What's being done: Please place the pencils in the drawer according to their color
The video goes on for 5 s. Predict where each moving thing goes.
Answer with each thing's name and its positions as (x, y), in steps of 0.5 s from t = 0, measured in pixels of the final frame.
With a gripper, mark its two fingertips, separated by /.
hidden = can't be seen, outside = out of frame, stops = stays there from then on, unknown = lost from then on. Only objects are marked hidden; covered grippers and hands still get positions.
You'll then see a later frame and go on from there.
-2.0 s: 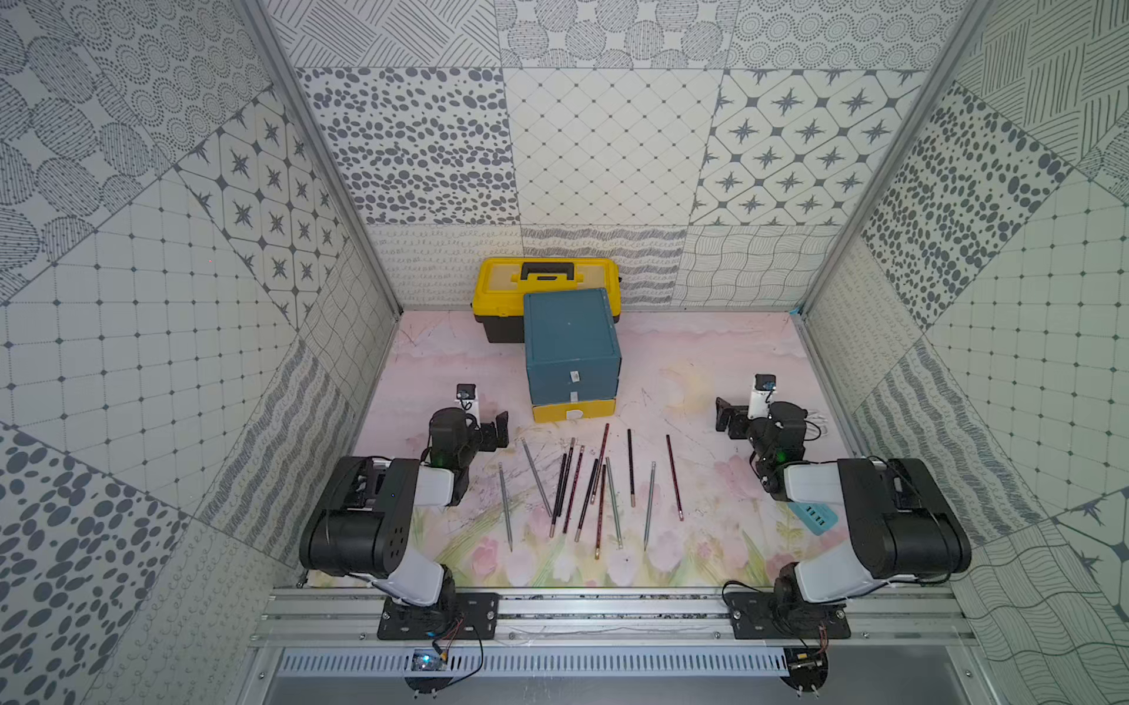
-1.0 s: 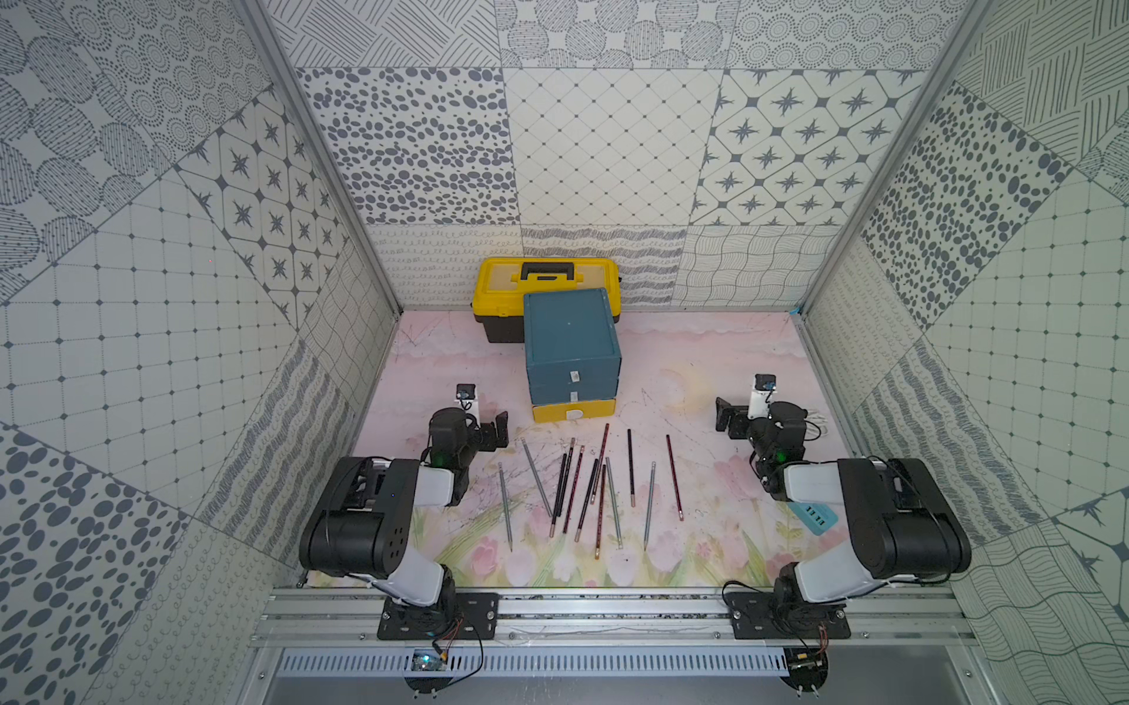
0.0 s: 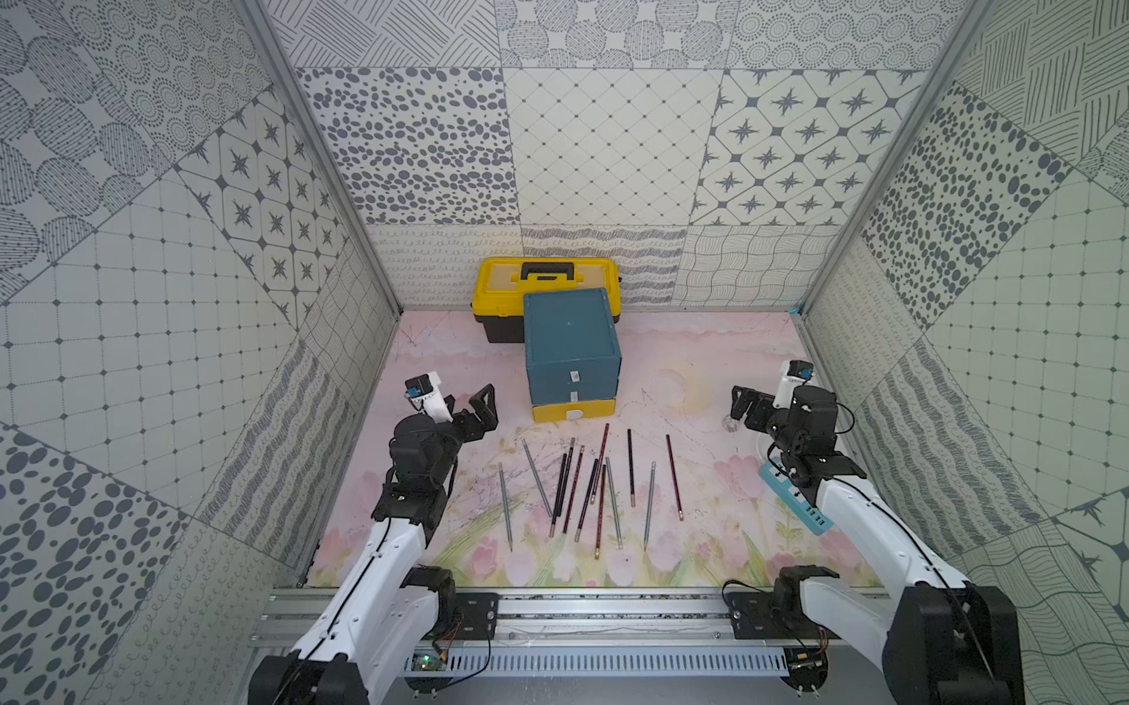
teal drawer with white tab: (571, 345) (571, 345) (571, 345) (571, 345) (571, 345) (574, 345) (576, 345) (581, 356) (587, 370) (592, 384) (596, 393)
robot's left gripper: (451, 396)/(489, 387) (486, 419)/(513, 401) (492, 426)/(518, 403) (496, 413)/(519, 394) (507, 397)/(525, 383) (513, 395)/(530, 382) stops
robot's right gripper: (733, 389)/(772, 399) (685, 395)/(717, 399) (594, 409)/(612, 410) (572, 385)/(586, 388) (573, 380)/(584, 386) (577, 375)/(586, 380) (578, 375)/(584, 378) (580, 376)/(581, 377) (590, 398)/(592, 398) (603, 417)/(604, 418) (602, 429)/(610, 432)

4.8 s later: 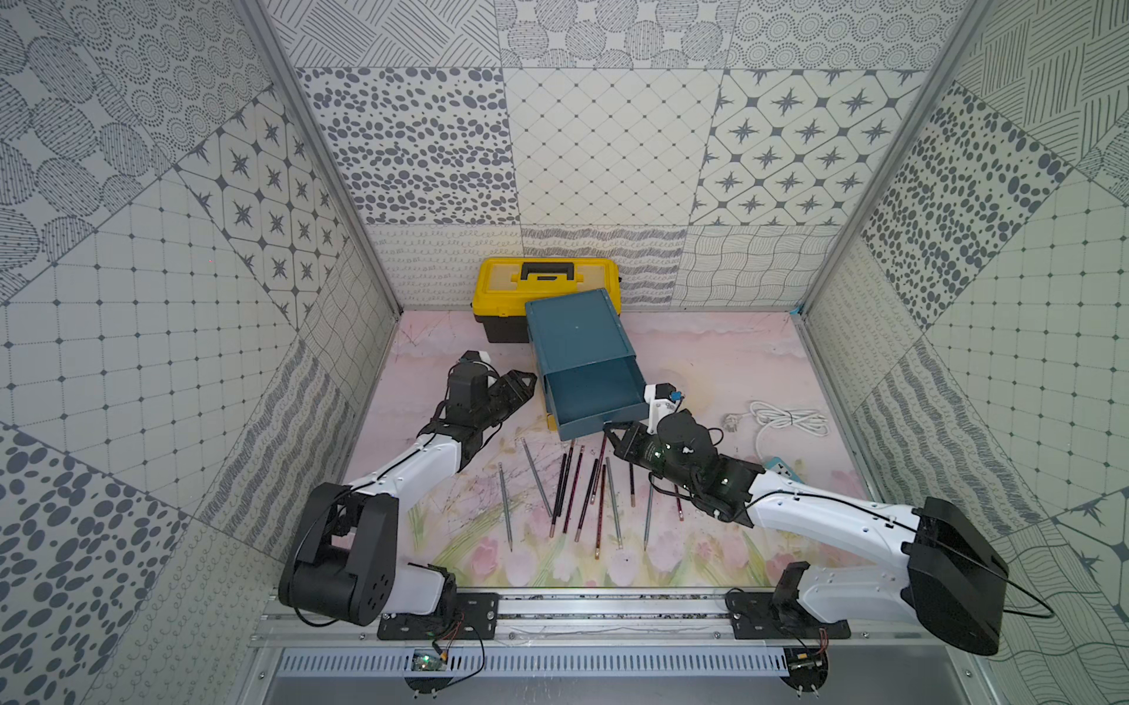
red pencil: (674, 478) (674, 478) (674, 478) (674, 478) (674, 478) (676, 475) (679, 472) (681, 451) (680, 384) (662, 337) (607, 350)
robot's left gripper: (518, 390)/(534, 377) (511, 392)/(530, 375) (487, 406)/(510, 381) (475, 416)/(500, 389) stops
robot's right gripper: (605, 427)/(606, 428) (609, 436)/(621, 440) (649, 474)/(664, 476) (682, 474)/(697, 477) (670, 484)/(682, 485) (670, 485)/(680, 484) (673, 483)/(676, 482) (688, 466)/(691, 465) (700, 395)/(704, 394) (657, 350)/(660, 348) (609, 366)/(611, 363)

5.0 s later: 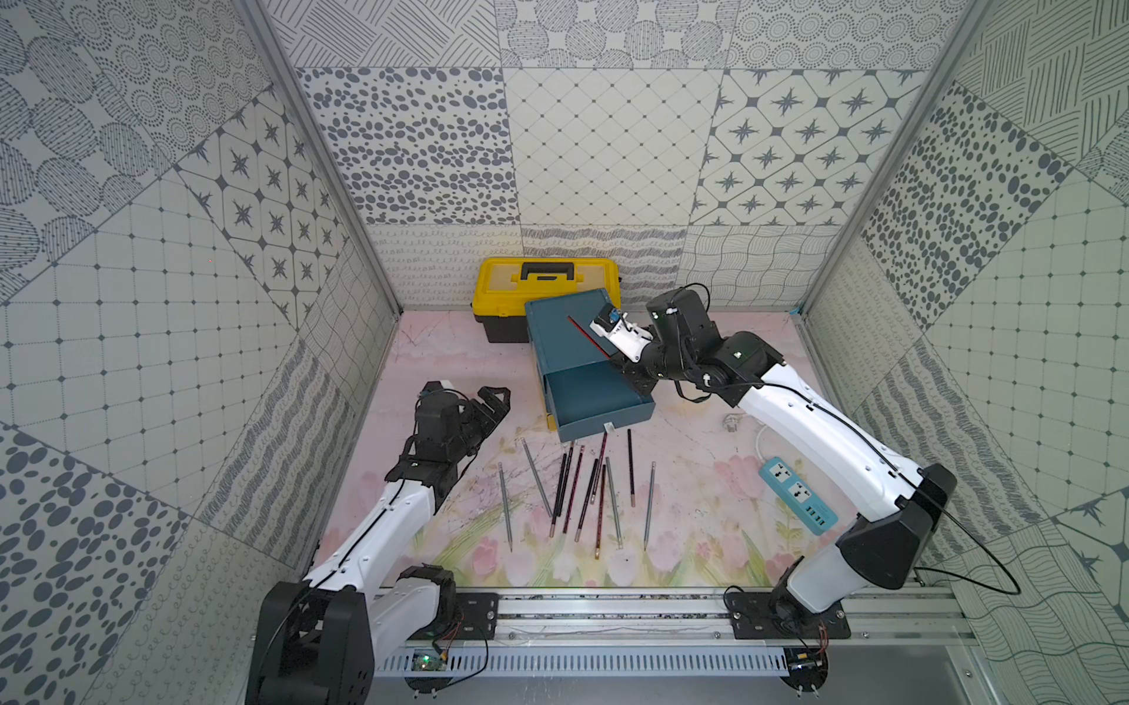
red pencil: (607, 349) (605, 365) (603, 381) (596, 407) (596, 410) hidden hidden hidden hidden (596, 391) (596, 391)
robot's right gripper: (610, 364)/(612, 360) (608, 379)/(610, 376) (607, 386)/(609, 382) (603, 392)/(608, 379) (634, 372)/(648, 360) (561, 420)/(576, 397) (547, 415)/(564, 389) (547, 409)/(564, 384) (555, 394)/(570, 377) (558, 380)/(574, 364) (610, 384)/(630, 373)

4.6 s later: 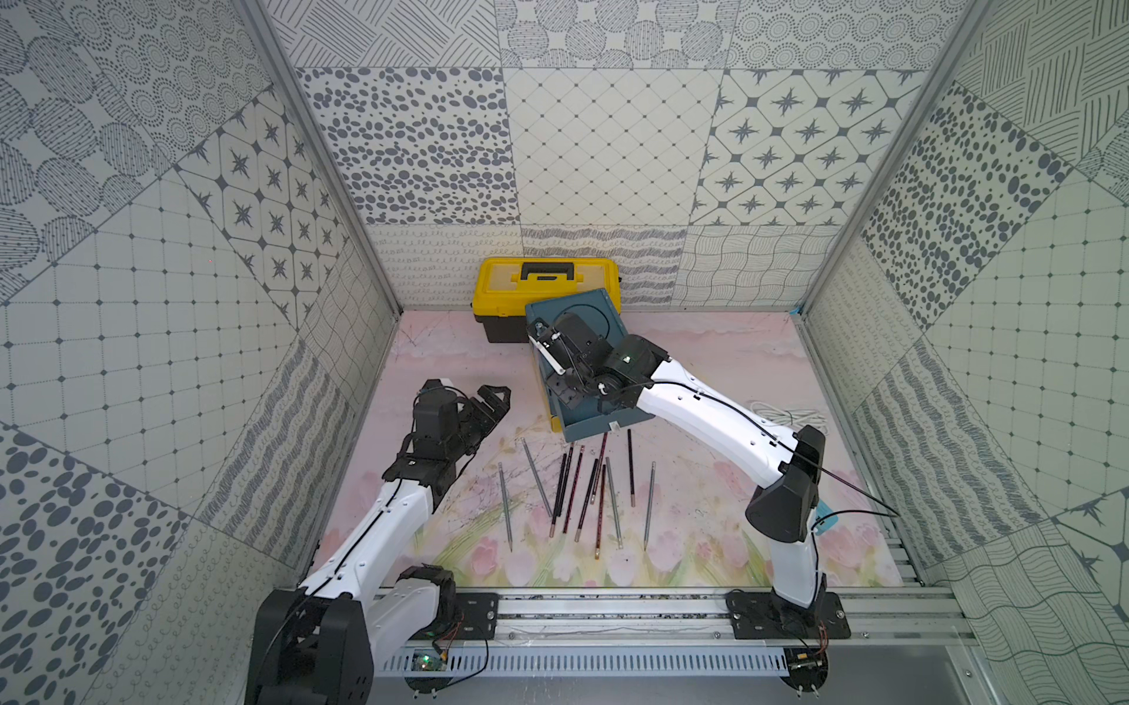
red pencil: (600, 460) (600, 460) (600, 460) (600, 460) (600, 460) (598, 461) (595, 463) (588, 467) (580, 471) stops
robot's right gripper: (559, 380)/(575, 365) (628, 391)/(648, 382) (628, 491)/(650, 485) (590, 537)/(613, 527) (593, 547)/(610, 537) (601, 539)/(609, 536) (610, 535)/(618, 533) (611, 531)/(617, 529) (612, 530)/(616, 529) (613, 525)/(617, 523) (604, 534)/(607, 531)

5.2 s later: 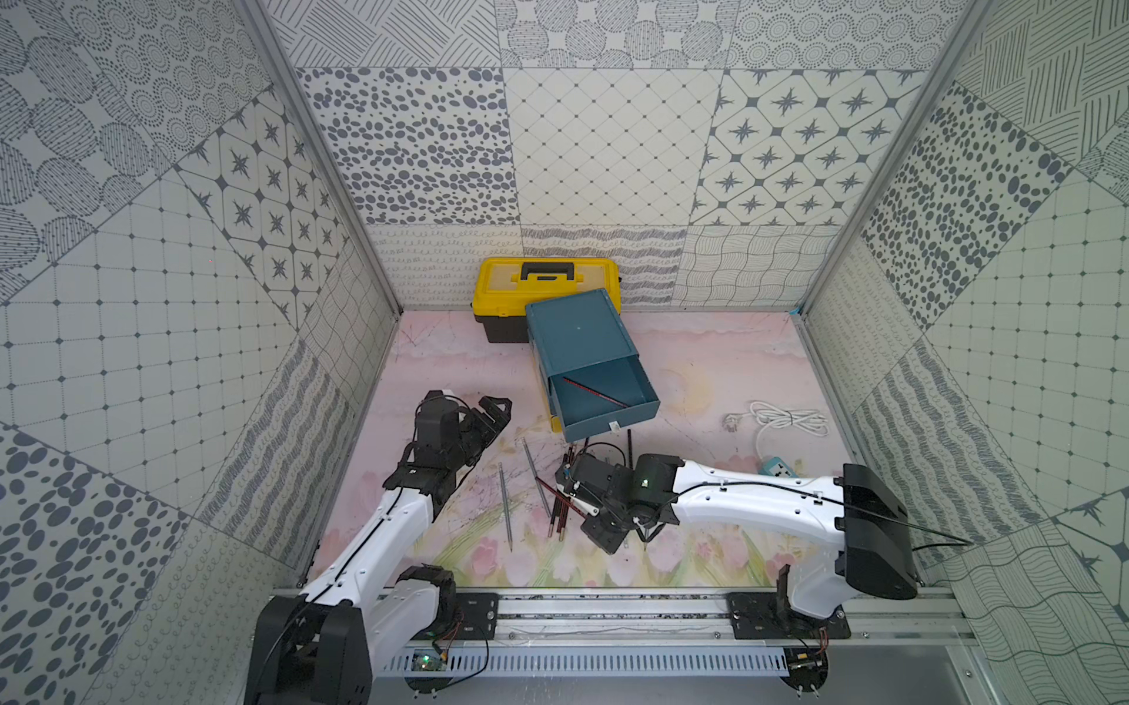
red pencil: (575, 504) (592, 449) (609, 394) (611, 360) (604, 361) (602, 369) (599, 381) (591, 398) stops
robot's left gripper: (485, 430)/(508, 402) (463, 427)/(485, 395) (459, 424)/(482, 392) (464, 428)/(487, 397) (465, 431)/(487, 400) (465, 433)/(487, 401) (466, 433)/(488, 402) (466, 433)/(488, 402) (467, 433)/(489, 401) (468, 432)/(490, 401) (496, 439)/(518, 416)
robot's right gripper: (598, 528)/(600, 525) (594, 507)/(596, 503) (622, 426)/(624, 423) (641, 381)/(644, 377) (626, 381)/(627, 377) (628, 386)/(629, 383) (628, 395)/(629, 392) (625, 398)/(630, 383) (607, 399)/(614, 381) (576, 408)/(588, 389) (643, 389)/(670, 378)

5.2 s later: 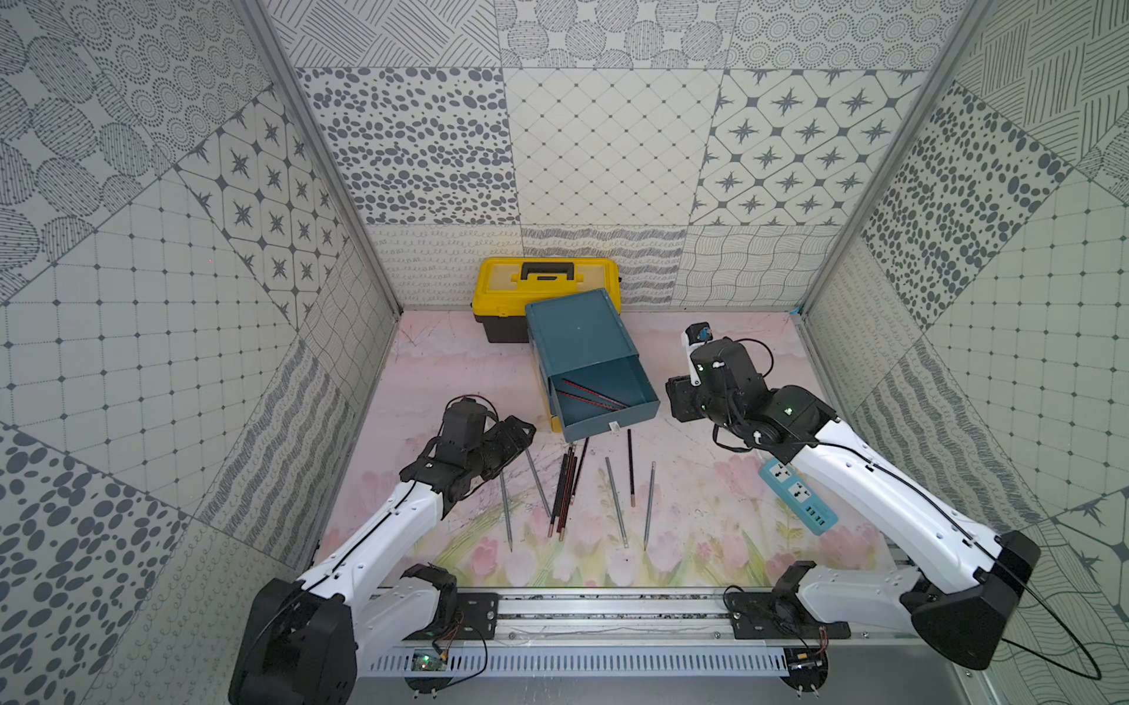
black pencil: (566, 478) (566, 478) (566, 478) (566, 478) (566, 478) (566, 478) (566, 478) (566, 478) (566, 478) (543, 476) (540, 476)
robot's left gripper: (510, 448)/(532, 427) (523, 416)/(539, 402) (535, 380)/(545, 370) (539, 378)/(549, 368) (540, 460)/(550, 454) (551, 519)/(560, 518) (560, 515)/(564, 515) (558, 516)/(562, 516) (558, 515)/(563, 515) (548, 521)/(552, 521) (535, 529)/(546, 531)
robot's right gripper: (666, 387)/(693, 381) (677, 360)/(703, 360) (668, 352)/(693, 352) (671, 356)/(696, 355) (683, 369)/(710, 369) (693, 391)/(720, 392) (695, 396)/(723, 397) (692, 394)/(721, 396) (686, 395)/(727, 397) stops

